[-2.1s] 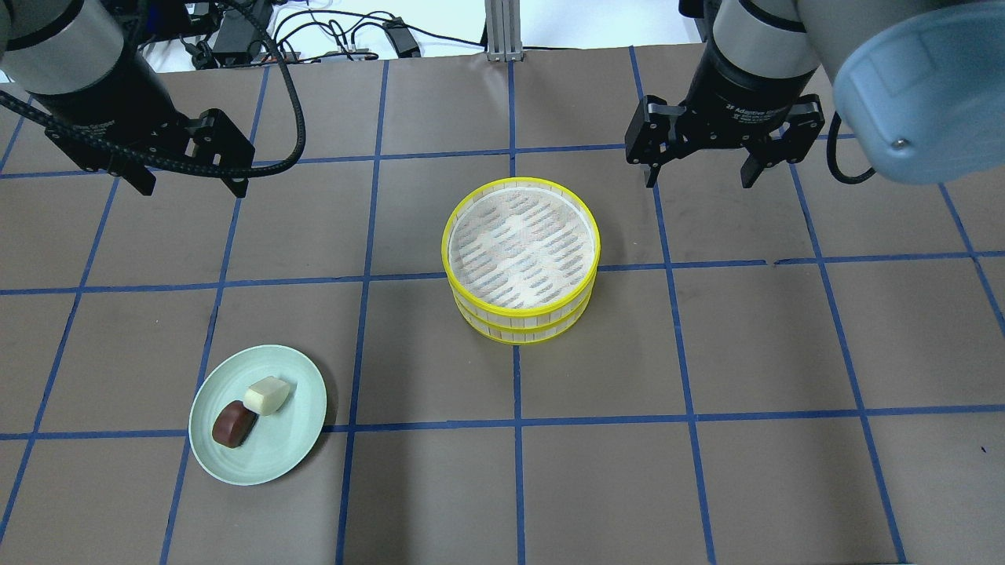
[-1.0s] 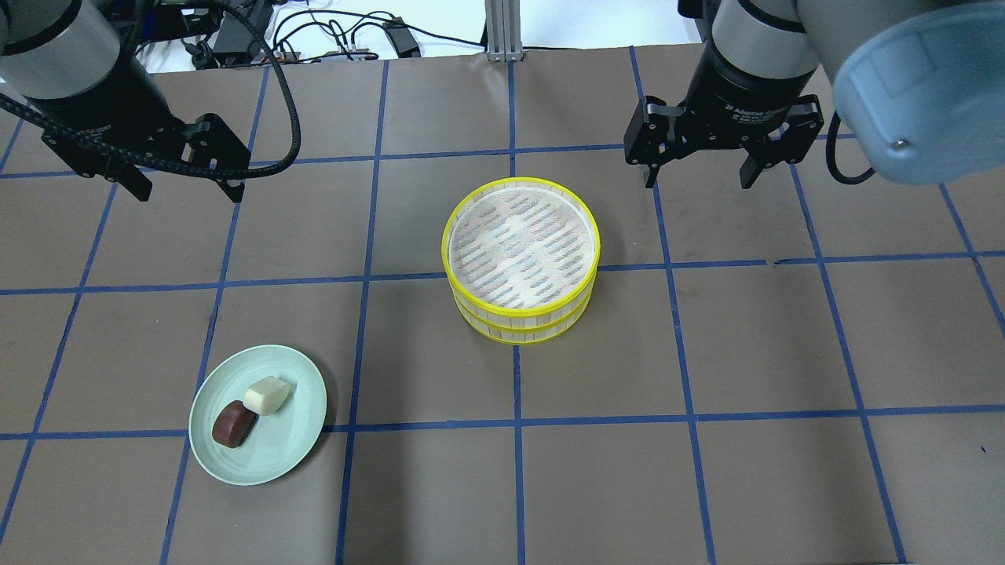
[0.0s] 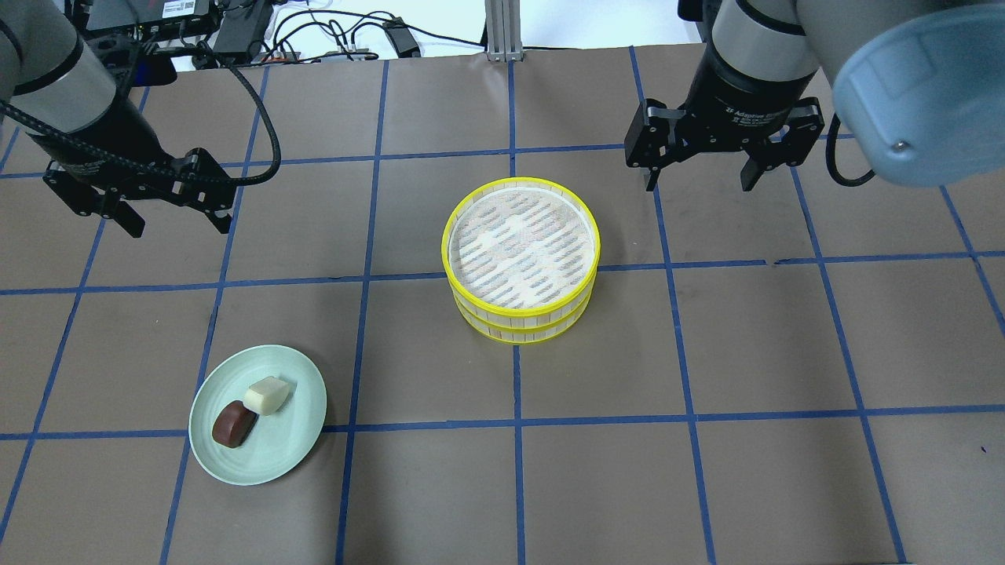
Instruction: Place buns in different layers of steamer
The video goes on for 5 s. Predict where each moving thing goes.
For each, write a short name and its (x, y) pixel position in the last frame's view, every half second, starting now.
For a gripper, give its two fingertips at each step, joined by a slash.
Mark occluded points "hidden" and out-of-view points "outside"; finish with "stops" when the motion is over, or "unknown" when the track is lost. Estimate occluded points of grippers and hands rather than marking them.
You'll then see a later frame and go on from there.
white bun: (267, 395) (267, 395) (267, 395) (267, 395) (267, 395) (267, 395) (267, 395) (266, 395) (266, 392) (261, 370) (269, 313)
yellow-rimmed steamer layer: (520, 253) (520, 253) (520, 253) (520, 253) (520, 253) (520, 253) (523, 249) (532, 242) (567, 227) (625, 205) (645, 204)
robot's left gripper: (146, 232)/(226, 228) (172, 274)/(246, 272) (206, 313)/(271, 314) (225, 348)/(284, 350) (235, 358)/(291, 361) (242, 371)/(295, 375) (244, 383)/(295, 388) (244, 391)/(293, 397) (257, 386)/(281, 389) (265, 366)/(270, 366) (251, 310)/(255, 310)
robot's right gripper: (652, 182)/(740, 183) (652, 183)/(739, 184) (645, 183)/(729, 185) (609, 185)/(677, 186) (587, 220)/(643, 219) (588, 236)/(628, 236) (592, 241)/(616, 241) (606, 242)/(612, 242) (654, 221)/(660, 221) (730, 205)/(737, 205) (752, 204)/(760, 204)

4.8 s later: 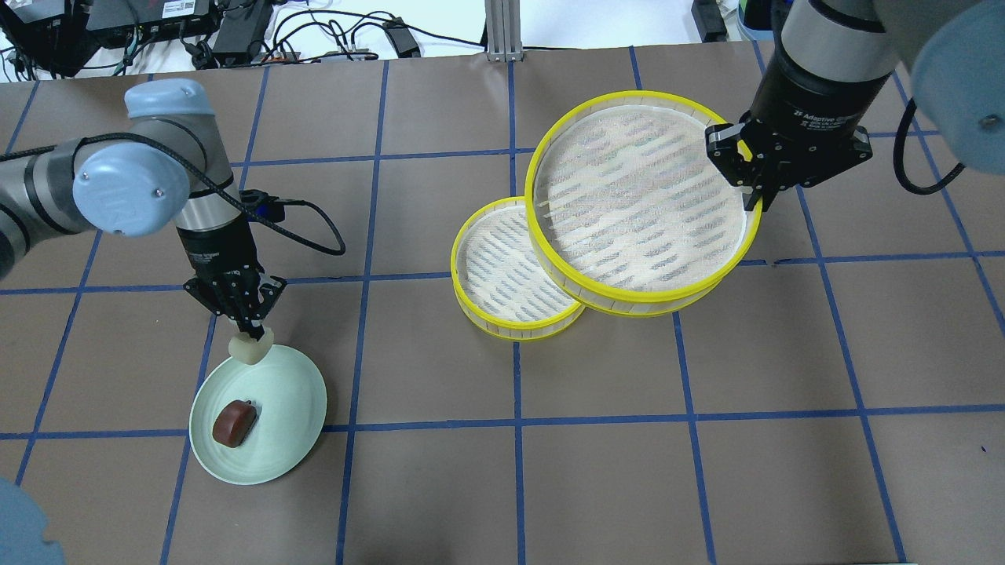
white bun: (251, 344) (288, 280) (354, 232) (421, 215) (471, 220) hidden hidden hidden hidden hidden hidden
yellow-rimmed steamer layer: (644, 202) (646, 205) (648, 206) (652, 220) (660, 247) (650, 254) (622, 243) (595, 231) (567, 227) (540, 233) (526, 240)
robot's left gripper: (253, 339)/(259, 339) (273, 276)/(277, 276) (344, 220)/(348, 219) (427, 198)/(430, 196) (481, 205)/(484, 204) (499, 222)/(510, 216) (462, 215)/(509, 190) (350, 198)/(404, 182) (234, 222)/(299, 221) (180, 284)/(242, 286) (204, 355)/(259, 355)
robot's right gripper: (748, 203)/(756, 203) (753, 204)/(760, 204) (754, 205)/(761, 205) (755, 205)/(762, 205) (762, 237)/(770, 237) (779, 253)/(786, 253) (781, 249)/(788, 249) (728, 215)/(734, 215) (629, 219)/(634, 219) (606, 222)/(611, 222) (605, 232)/(610, 232)

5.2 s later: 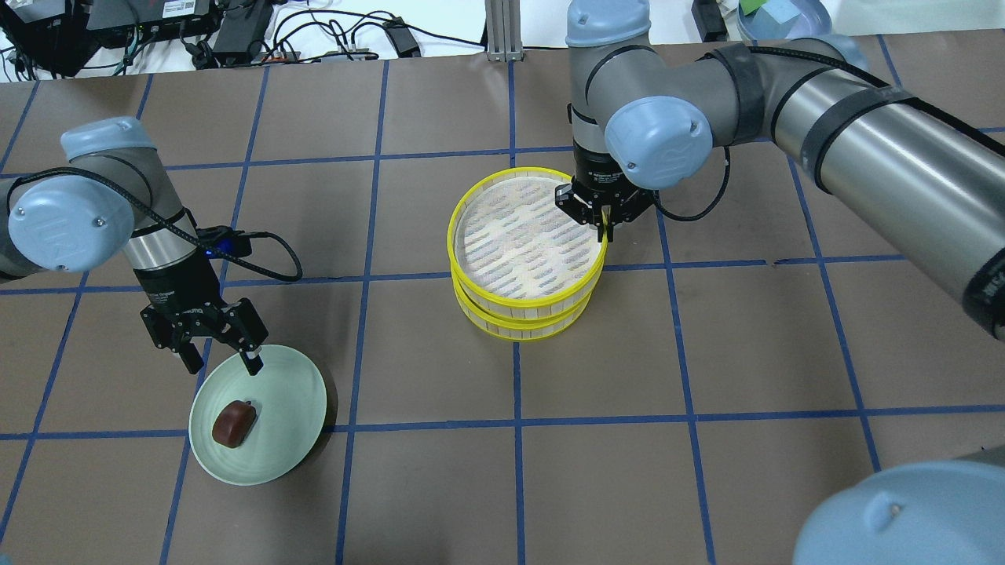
brown bun: (234, 424) (234, 424) (234, 424) (234, 424) (234, 424) (231, 424) (228, 423) (231, 402) (238, 328) (274, 267) (375, 222)
robot's left gripper: (201, 369)/(256, 370) (192, 387)/(247, 391) (203, 399)/(258, 401) (212, 407)/(263, 409) (217, 414)/(264, 415) (219, 418)/(258, 419) (219, 423)/(235, 425) (227, 402)/(234, 402) (230, 332)/(237, 331) (272, 267)/(277, 266) (384, 215)/(389, 212)
robot's right gripper: (605, 235)/(610, 235) (603, 238)/(608, 237) (602, 241)/(607, 241) (595, 238)/(600, 238) (594, 238)/(599, 238) (600, 237)/(605, 237) (597, 242)/(602, 242) (597, 245)/(602, 245) (588, 244)/(611, 243) (579, 192)/(648, 190) (623, 175)/(711, 176)

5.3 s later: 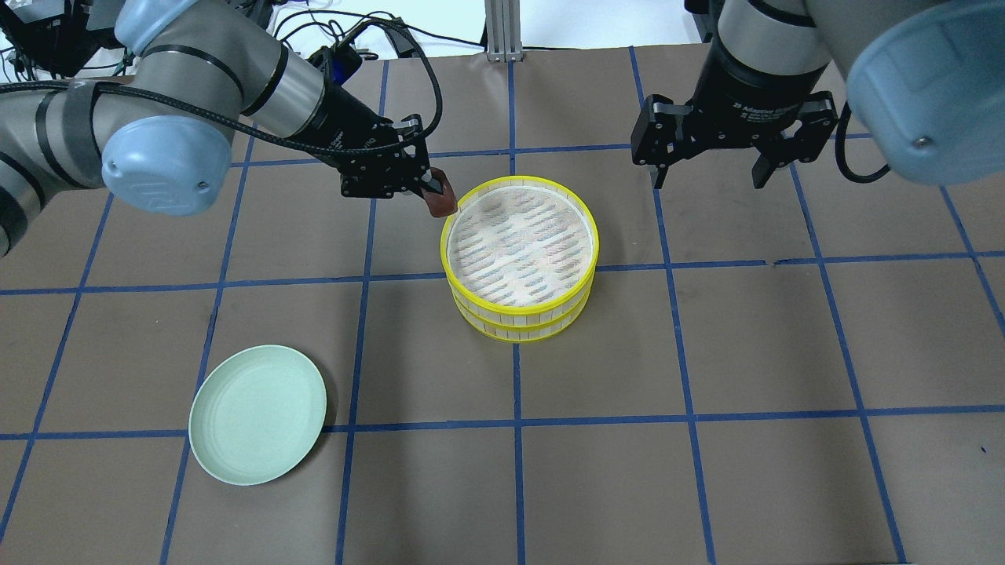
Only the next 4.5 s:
brown bun: (440, 193) (486, 193) (503, 188) (468, 259) stops
robot's left gripper: (435, 195)/(440, 191) (483, 195)/(489, 190) (470, 205)/(507, 179) (459, 208)/(509, 172) (396, 201)/(455, 175) (265, 169)/(336, 157) (188, 168)/(270, 161) (194, 189)/(277, 181) (193, 207)/(277, 200) (188, 209)/(273, 203)
robot's right gripper: (661, 179)/(752, 179) (675, 176)/(766, 174) (675, 176)/(766, 175) (675, 176)/(766, 175) (676, 176)/(767, 175) (675, 163)/(766, 162) stops

